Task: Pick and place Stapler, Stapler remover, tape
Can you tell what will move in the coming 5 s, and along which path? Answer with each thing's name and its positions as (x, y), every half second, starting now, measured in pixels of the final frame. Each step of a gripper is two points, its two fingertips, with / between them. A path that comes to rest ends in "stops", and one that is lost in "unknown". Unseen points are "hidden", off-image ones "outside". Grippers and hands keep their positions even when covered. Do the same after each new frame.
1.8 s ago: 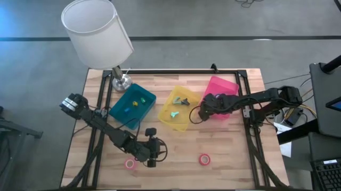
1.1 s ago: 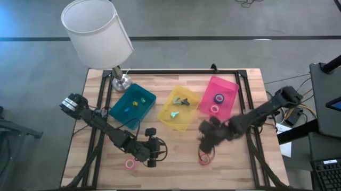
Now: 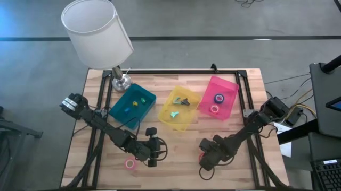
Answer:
red tape roll: (205, 159) (201, 151) hidden hidden hidden hidden hidden (215, 91) stops
robot's left gripper: (166, 144)/(167, 151) (166, 144)/(167, 150) (166, 144)/(167, 150) (166, 144)/(166, 150) (166, 144)/(167, 150) (166, 144)/(167, 150) (166, 144)/(167, 150) (167, 145)/(167, 151) (149, 153)/(148, 159) (134, 156)/(133, 162) (133, 157)/(132, 162)
robot's right gripper: (204, 156)/(207, 151) (202, 151)/(202, 150) (214, 116)/(215, 115) (217, 93)/(217, 93) (219, 89)/(220, 89) (214, 88)/(217, 86) (210, 101)/(213, 98) (205, 127)/(207, 125) (195, 150)/(196, 146) (186, 150)/(187, 145) (185, 150)/(186, 144)

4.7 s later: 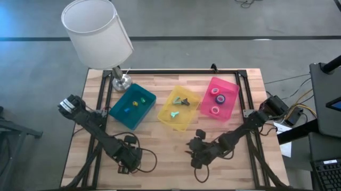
wide pink tape roll: hidden hidden (151, 158) (170, 149) (172, 150) (174, 148) (175, 146) (177, 144) (182, 146) (188, 149) hidden
robot's left gripper: (133, 155)/(132, 161) (134, 158)/(134, 163) (155, 154)/(155, 155) (171, 143)/(171, 145) (174, 143)/(174, 145) (175, 140)/(175, 143) (175, 140)/(175, 143) (174, 139)/(174, 145) stops
robot's right gripper: (185, 151)/(187, 145) (183, 148)/(185, 143) (179, 144)/(180, 140) (174, 155)/(174, 151) (173, 157)/(172, 150) (172, 152)/(172, 148) (172, 151)/(172, 149) (174, 150)/(174, 148) (180, 154)/(180, 152) (186, 156)/(186, 153) (208, 117)/(209, 116)

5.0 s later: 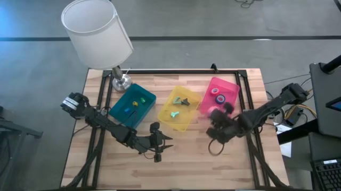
robot's left gripper: (172, 138)/(173, 144) (172, 138)/(173, 144) (172, 138)/(173, 144) (172, 138)/(173, 144) (172, 138)/(173, 144) (173, 139)/(173, 144) (172, 140)/(172, 140) (151, 134)/(151, 134) (140, 126)/(140, 126) (136, 121)/(136, 122) (135, 120)/(135, 120)
robot's right gripper: (208, 117)/(209, 116) (223, 104)/(225, 102) (219, 106)/(223, 104) (214, 110)/(218, 107) (197, 121)/(198, 119) (198, 147)/(198, 147) (197, 151)/(197, 151) (198, 149)/(198, 149) (205, 132)/(205, 132) (211, 126)/(211, 126) (213, 123)/(213, 123)

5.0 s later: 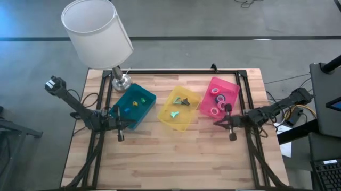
robot's right gripper: (213, 123)/(213, 123) (219, 137)/(219, 137) (221, 140)/(221, 140) (221, 140)/(221, 140) (223, 138)/(223, 138) (223, 129)/(223, 129) stops

